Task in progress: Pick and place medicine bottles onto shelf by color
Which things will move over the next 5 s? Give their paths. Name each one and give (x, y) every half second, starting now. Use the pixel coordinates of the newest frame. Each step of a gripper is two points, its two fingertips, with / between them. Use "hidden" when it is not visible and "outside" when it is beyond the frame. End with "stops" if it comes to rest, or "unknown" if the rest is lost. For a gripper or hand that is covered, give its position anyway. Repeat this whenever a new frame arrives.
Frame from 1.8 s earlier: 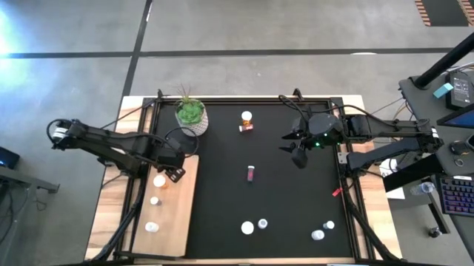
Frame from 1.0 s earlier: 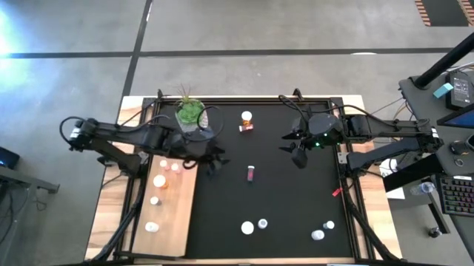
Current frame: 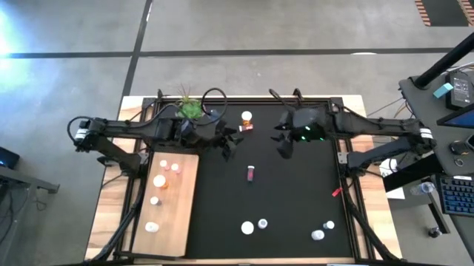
pink bottle with white cap: (246, 128) (246, 128) (246, 128) (246, 128) (250, 128) (258, 128) (268, 129) stops
left gripper: (238, 131)/(244, 138) (229, 123)/(235, 131) (220, 115)/(226, 123) (217, 111)/(223, 120) (218, 110)/(223, 119) (229, 113)/(233, 122) (254, 119)/(257, 131) (261, 121)/(263, 133) (263, 122)/(265, 134) stops
right gripper: (273, 128)/(270, 137) (262, 125)/(259, 135) (251, 122)/(249, 133) (248, 123)/(248, 132) (252, 124)/(251, 131) (261, 125)/(259, 132) (271, 127)/(269, 134) stops

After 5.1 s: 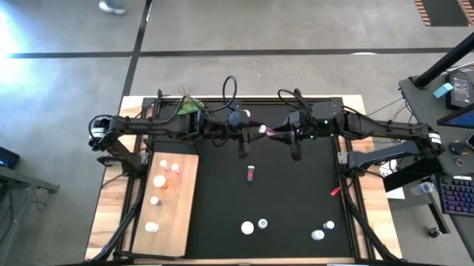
pink bottle with white cap: (267, 131) (267, 132) (261, 137) (223, 159) (200, 166) (188, 169) stops
left gripper: (265, 124)/(267, 134) (265, 126)/(267, 134) (258, 132)/(259, 138) (224, 154)/(220, 161) (202, 162)/(197, 168) (190, 165)/(185, 172) (188, 166)/(183, 173) (189, 164)/(182, 174) (202, 157)/(197, 169) (223, 147)/(223, 158) (243, 137)/(250, 147)
right gripper: (270, 130)/(268, 137) (270, 130)/(268, 137) (284, 126)/(284, 140) (290, 124)/(289, 138) (290, 124)/(288, 138) (290, 124)/(288, 138) (290, 124)/(288, 138) (290, 124)/(288, 138) (288, 121)/(287, 135) (285, 116)/(286, 131) (283, 111)/(285, 127)

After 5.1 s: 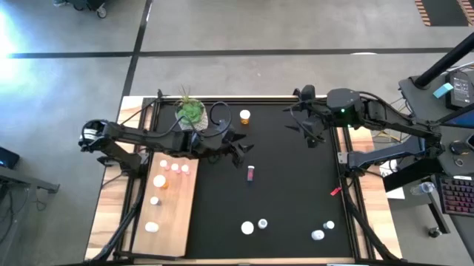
left gripper: (247, 135)/(255, 145) (252, 135)/(259, 144) (253, 139)/(260, 149) (250, 144)/(256, 154) (246, 146)/(252, 157) (246, 146)/(252, 157) (247, 145)/(253, 156) (248, 145)/(254, 156) (248, 145)/(254, 156) (248, 146)/(253, 157) (247, 149)/(251, 160)
right gripper: (282, 110)/(284, 126) (279, 112)/(276, 125) (288, 123)/(282, 134) (308, 155)/(305, 168) (323, 199)/(329, 210) (319, 215)/(331, 223) (321, 219)/(333, 226) (323, 221)/(333, 228) (324, 222)/(332, 228) (319, 215)/(326, 220) (296, 193)/(302, 199)

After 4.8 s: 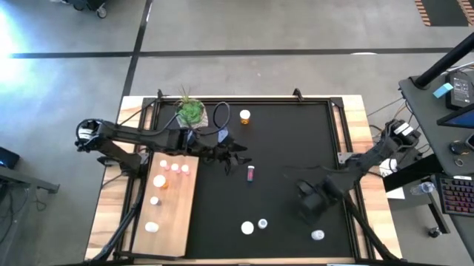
left gripper: (248, 149)/(253, 160) (244, 151)/(248, 162) (235, 148)/(238, 159) (233, 148)/(236, 159) (233, 148)/(236, 159) (233, 149)/(236, 160) (233, 149)/(236, 160) (233, 149)/(236, 160) (232, 149)/(236, 160) (234, 149)/(237, 161) (247, 155)/(249, 170)
right gripper: (310, 204)/(317, 210) (275, 177)/(281, 183) (259, 170)/(264, 177) (258, 169)/(262, 177) (259, 169)/(263, 177) (260, 169)/(264, 177) (260, 169)/(264, 177) (258, 167)/(265, 178) (257, 166)/(266, 178) (259, 163)/(267, 177) (273, 165)/(279, 179)

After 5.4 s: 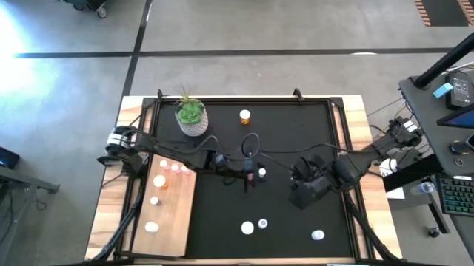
small white bottle: (262, 173) (262, 173) (262, 173) (262, 172) (254, 178) (224, 191) (193, 200) (174, 204) (170, 204) stops
left gripper: (265, 166)/(267, 180) (265, 167)/(267, 180) (265, 169)/(265, 178) (264, 169)/(265, 177) (256, 174)/(257, 182) (227, 187)/(228, 195) (197, 196)/(198, 204) (178, 199)/(179, 207) (174, 199)/(175, 207) (172, 201)/(172, 209) (172, 198)/(172, 210)

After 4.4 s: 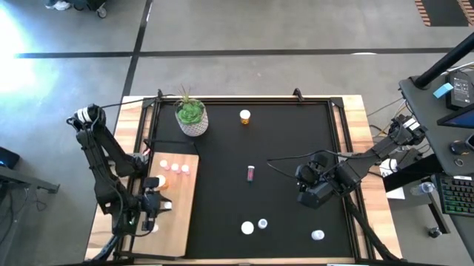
bottle with large white cap: (247, 228) (247, 228) (247, 228) (247, 228) (247, 228) (247, 228) (247, 228) (247, 227) (245, 223) (243, 219) (217, 199)
left gripper: (172, 201)/(172, 209) (172, 199)/(172, 210) (175, 195)/(175, 209) (182, 190)/(182, 205) (214, 201)/(212, 216) (235, 214)/(231, 230) (250, 221)/(246, 235) (251, 222)/(246, 234) (249, 218)/(245, 230) (247, 214)/(244, 226) (222, 194)/(220, 206)

